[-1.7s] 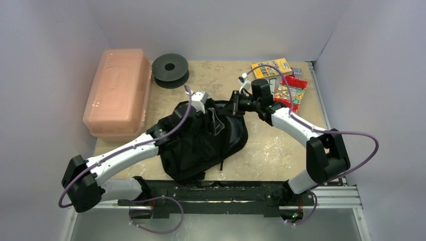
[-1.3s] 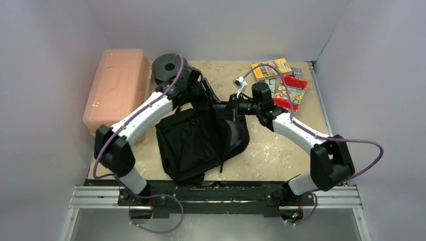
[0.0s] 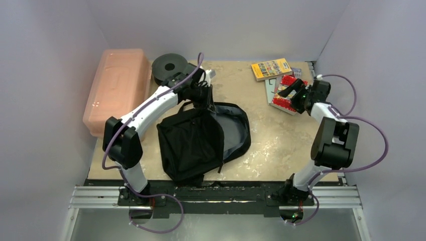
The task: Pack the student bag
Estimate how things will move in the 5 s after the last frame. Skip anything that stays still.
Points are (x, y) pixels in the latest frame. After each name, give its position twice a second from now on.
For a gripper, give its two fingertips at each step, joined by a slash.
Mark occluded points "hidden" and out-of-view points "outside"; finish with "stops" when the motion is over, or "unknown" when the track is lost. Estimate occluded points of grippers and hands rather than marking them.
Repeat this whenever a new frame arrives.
black backpack: (202, 141) (197, 128) (197, 121) (201, 124) stops
red-edged colourful book: (290, 93) (290, 93) (290, 93) (290, 93) (290, 93) (290, 92) (290, 92) (294, 92) (286, 86) (274, 77) (260, 112)
robot's left gripper: (215, 111)/(215, 111) (228, 98)/(228, 98) (221, 106)/(221, 106) (222, 107)/(222, 107) (224, 109)/(224, 109) (224, 110)/(224, 110) (224, 110)/(224, 110) (225, 110)/(225, 110) (224, 110)/(224, 110) (221, 108)/(221, 108) (218, 105)/(218, 105)
robot's right gripper: (279, 93)/(289, 104) (232, 121)/(242, 127) (222, 129)/(231, 136) (267, 104)/(273, 117) (285, 99)/(284, 112) (287, 96)/(284, 108) (288, 99)/(285, 107) (294, 104)/(294, 106) (295, 98)/(295, 100) (283, 84)/(285, 85) (272, 116)/(274, 117)

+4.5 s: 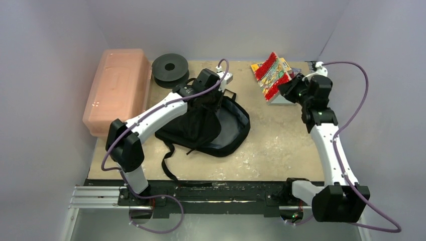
red-edged colourful book: (273, 77) (259, 113) (242, 119) (226, 123) (213, 118) hidden (204, 110) (206, 111) stops
robot's right gripper: (281, 86)/(283, 87) (271, 116)/(273, 117) (252, 127)/(254, 127) (239, 120)/(240, 122) (221, 118)/(222, 119) (208, 108)/(209, 109) (212, 111)/(215, 112) (221, 106)/(229, 108) (248, 90)/(257, 97) (258, 77)/(262, 90) (259, 71)/(259, 83)

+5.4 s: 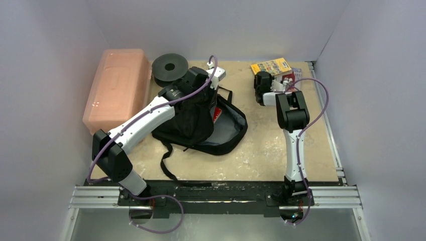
yellow book: (271, 69) (277, 53) (262, 72) (247, 91) (233, 111) (220, 128) (218, 124) (217, 123) hidden hidden hidden
robot's right gripper: (259, 74)/(259, 77) (263, 65)/(263, 65) (252, 102)/(252, 102) (257, 113)/(257, 113) (245, 145)/(245, 145) (228, 132)/(228, 132) (221, 124)/(230, 126) (226, 122)/(236, 126) (218, 112)/(218, 112) (210, 108)/(218, 111) (234, 100)/(244, 102)

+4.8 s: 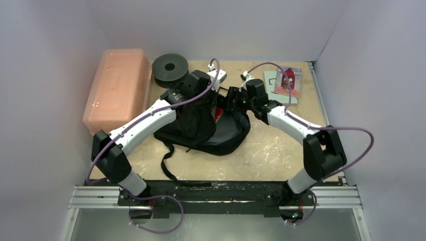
pink and maroon book: (288, 81) (288, 81) (288, 81) (288, 81) (288, 81) (287, 78) (257, 67) (255, 96) (237, 123) (225, 127) (209, 114)
robot's right gripper: (220, 106)/(230, 107) (271, 92)/(282, 100) (297, 95)/(303, 106) (297, 90)/(302, 100) (295, 90)/(297, 93) (298, 84)/(298, 84) (269, 72)/(269, 72) (269, 97)/(269, 97) (252, 123)/(252, 123) (234, 122)/(234, 122) (211, 110)/(211, 110)

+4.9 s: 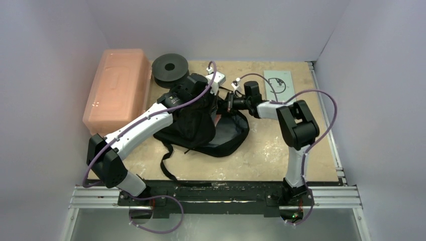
pale green book: (280, 87) (280, 87) (280, 87) (280, 87) (280, 87) (279, 87) (275, 86) (271, 84) (268, 83) stops
robot's left gripper: (217, 108)/(217, 108) (216, 107)/(216, 107) (217, 108)/(217, 108) (217, 108)/(217, 108) (217, 109)/(217, 109) (219, 111)/(219, 111) (225, 119)/(225, 119) (231, 132)/(233, 134) (239, 105)/(251, 113) (240, 89)/(252, 89) (247, 77)/(257, 74)
robot's right gripper: (214, 113)/(214, 113) (209, 104)/(213, 105) (214, 107)/(220, 109) (226, 98)/(235, 99) (273, 83)/(283, 91) (282, 77)/(292, 85) (287, 85)/(297, 93) (276, 87)/(284, 93) (271, 86)/(279, 93) (275, 85)/(282, 91) (275, 83)/(282, 90)

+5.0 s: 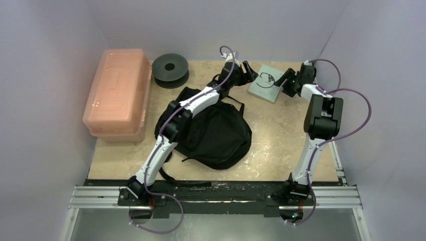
pale green book: (267, 83) (267, 83) (266, 83) (262, 83) (257, 89) (251, 101) (245, 110) (243, 110) (241, 110) (239, 108) (232, 91)
robot's left gripper: (248, 77)/(257, 74) (245, 84)/(252, 78) (249, 88)/(254, 83) (249, 90)/(254, 86) (253, 100)/(259, 96) (259, 112)/(265, 108) (243, 117)/(256, 111) (223, 109)/(233, 103) (219, 104)/(227, 98) (226, 96)/(227, 95) (220, 86)/(220, 85)
robot's right gripper: (275, 83)/(282, 90) (272, 81)/(283, 91) (268, 83)/(277, 90) (266, 84)/(273, 89) (262, 87)/(268, 93) (246, 100)/(252, 104) (243, 103)/(249, 108) (243, 104)/(249, 108) (243, 104)/(249, 108) (242, 104)/(248, 109) (246, 95)/(258, 102)

